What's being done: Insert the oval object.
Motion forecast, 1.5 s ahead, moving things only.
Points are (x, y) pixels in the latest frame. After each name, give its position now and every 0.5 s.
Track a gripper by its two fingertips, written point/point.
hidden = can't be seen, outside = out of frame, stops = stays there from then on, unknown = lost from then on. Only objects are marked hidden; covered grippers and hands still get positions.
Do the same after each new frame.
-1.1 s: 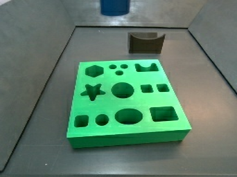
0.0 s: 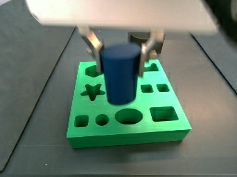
dark blue oval peg: (121, 73) (126, 87) (131, 100) (133, 107)
robot gripper: (100, 72)/(141, 76) (107, 85)/(144, 92) (112, 97)/(146, 107) (116, 106)/(147, 116)

